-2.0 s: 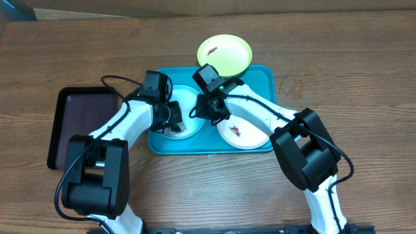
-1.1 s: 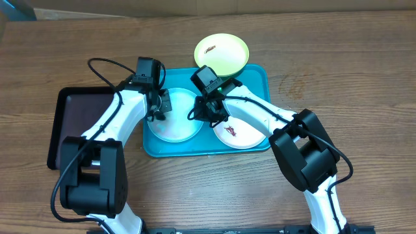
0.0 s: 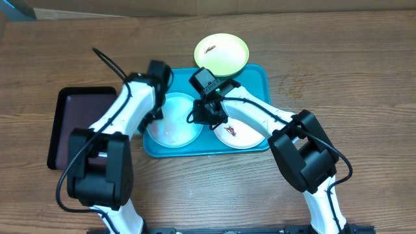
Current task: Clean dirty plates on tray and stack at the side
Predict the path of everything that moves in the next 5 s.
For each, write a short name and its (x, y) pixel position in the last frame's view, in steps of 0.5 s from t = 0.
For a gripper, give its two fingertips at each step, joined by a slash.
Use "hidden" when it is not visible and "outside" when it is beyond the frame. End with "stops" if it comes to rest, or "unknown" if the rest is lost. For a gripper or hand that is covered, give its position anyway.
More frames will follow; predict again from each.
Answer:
light blue plate: (174, 120) (181, 103) (188, 87) (177, 76) (184, 75) (238, 60) (306, 59) (318, 73) (316, 82) stops
green sponge: (146, 125) (127, 124) (108, 124) (105, 129) (105, 130) (105, 129) (101, 125) (98, 125) (97, 128) stops
robot's left gripper: (134, 118)/(134, 118) (110, 97)/(110, 97) (101, 118)/(101, 118) (98, 124)/(98, 124) (98, 124)/(98, 124) (98, 123)/(98, 123) (97, 119)/(97, 119) (89, 123)/(89, 123) stops
robot's right gripper: (205, 119)/(205, 119) (210, 110)/(210, 110) (217, 76)/(217, 76) (196, 70)/(196, 70) (198, 72)/(198, 72) (273, 58)/(273, 58) (351, 75)/(351, 75) (338, 90)/(343, 94) (305, 78)/(315, 88) (238, 60)/(258, 71) (230, 65)/(246, 77)

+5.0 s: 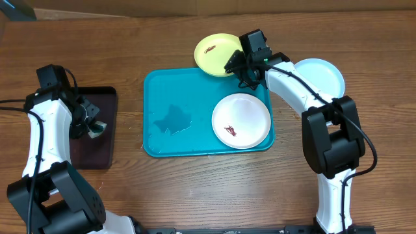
yellow plate: (222, 55) (222, 56) (199, 77) (178, 101) (174, 117) stops
green sponge: (97, 129) (97, 129) (96, 129) (94, 129) (90, 134) (91, 136) (93, 128) (93, 122) (96, 125) (85, 120) (74, 115)
robot's left gripper: (90, 124)/(90, 124) (90, 124)/(90, 123) (90, 124)/(90, 123) (87, 124)/(87, 124) (79, 126)/(79, 126) (87, 130)/(87, 130) (90, 127)/(90, 126) (87, 115)/(88, 114) (93, 120)/(93, 120) (77, 113)/(77, 113) (75, 110)/(75, 110)
robot's right gripper: (230, 65)/(246, 77) (233, 73)/(238, 76) (222, 80)/(222, 80) (205, 111)/(205, 111) (205, 120)/(205, 120) stops

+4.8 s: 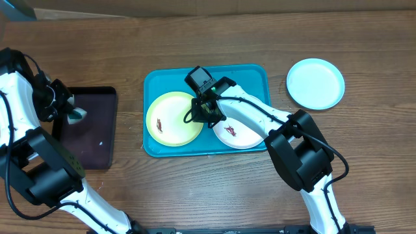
green sponge: (76, 116) (72, 114) (81, 123) (83, 127) (106, 105) (153, 108) (175, 117) (177, 122) (171, 121) (158, 119) (167, 113)
robot's left gripper: (73, 110)/(73, 109) (68, 108)/(68, 108) (78, 116)/(78, 116) (80, 126)/(80, 126) (98, 92)/(99, 92) (160, 100)/(160, 100) (178, 112)/(179, 112) (175, 113)/(175, 113) (169, 120)/(169, 120) (150, 124)/(151, 123) (166, 103)/(166, 103)

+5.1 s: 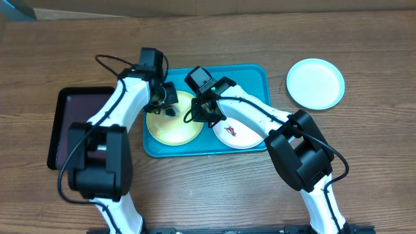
yellow plate: (175, 118) (174, 119) (173, 120) (173, 120) (173, 120) (176, 121) (182, 102) (194, 73) (175, 68) (190, 69) (223, 50)
green sponge: (171, 111) (157, 112) (143, 114) (172, 114) (163, 125) (140, 107) (101, 105) (83, 123) (87, 122) stops
robot's left gripper: (170, 105)/(170, 105) (166, 116)/(166, 116) (141, 107)/(141, 107) (174, 110)/(174, 110) (159, 124)/(160, 124) (134, 101)/(134, 101) (90, 98)/(90, 98) (77, 119)/(77, 118) (81, 117)/(81, 117) stops
robot's right gripper: (205, 116)/(205, 116) (206, 116)/(206, 116) (203, 117)/(203, 117) (203, 117)/(204, 117) (203, 118)/(203, 118) (205, 118)/(205, 118) (215, 94)/(215, 94) (216, 67)/(216, 67) (196, 62)/(196, 62) (212, 72)/(212, 72) (246, 56)/(246, 56)

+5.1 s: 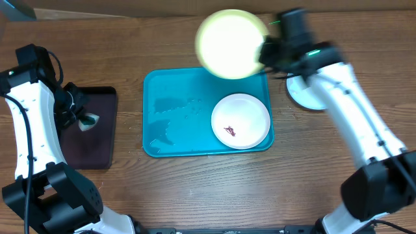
yellow plate: (232, 44) (299, 61) (320, 84) (317, 83) stops
white plate: (240, 121) (240, 121) (240, 121) (240, 121) (240, 121) (240, 121) (234, 118) (226, 115) (220, 113) (220, 113) (207, 114)
green sponge: (88, 122) (89, 120) (90, 120) (90, 119) (90, 120) (91, 120) (91, 120) (92, 120) (92, 119) (91, 119) (107, 114)
robot's right gripper: (274, 56)/(274, 56) (356, 83)/(356, 83) (347, 88)/(353, 95) (294, 93)/(309, 102) (260, 123)/(276, 127) (257, 126)/(271, 131) (252, 129)/(264, 133) (228, 136)/(241, 139) (250, 97)/(263, 99) (243, 107)/(255, 105) (237, 109)/(237, 109)

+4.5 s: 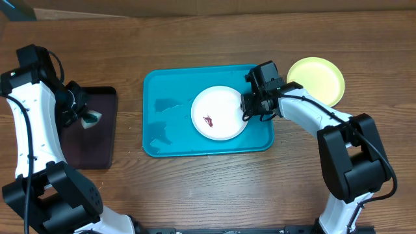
white plate: (220, 113) (207, 114) (195, 115) stops
green sponge: (91, 119) (107, 114) (123, 109) (104, 120) (92, 133) (91, 132) (85, 126) stops
robot's left gripper: (85, 113)/(85, 113) (85, 113)/(85, 113) (119, 102)/(119, 102) (80, 112)/(80, 112) (90, 130)/(90, 130) (84, 134)/(93, 126) (73, 131)/(90, 117) (76, 133)/(93, 119) (75, 127)/(90, 115) (81, 120)/(82, 120) (83, 121)/(83, 121)
robot's right gripper: (243, 107)/(255, 105) (237, 109)/(237, 109) (223, 118)/(223, 118) stops

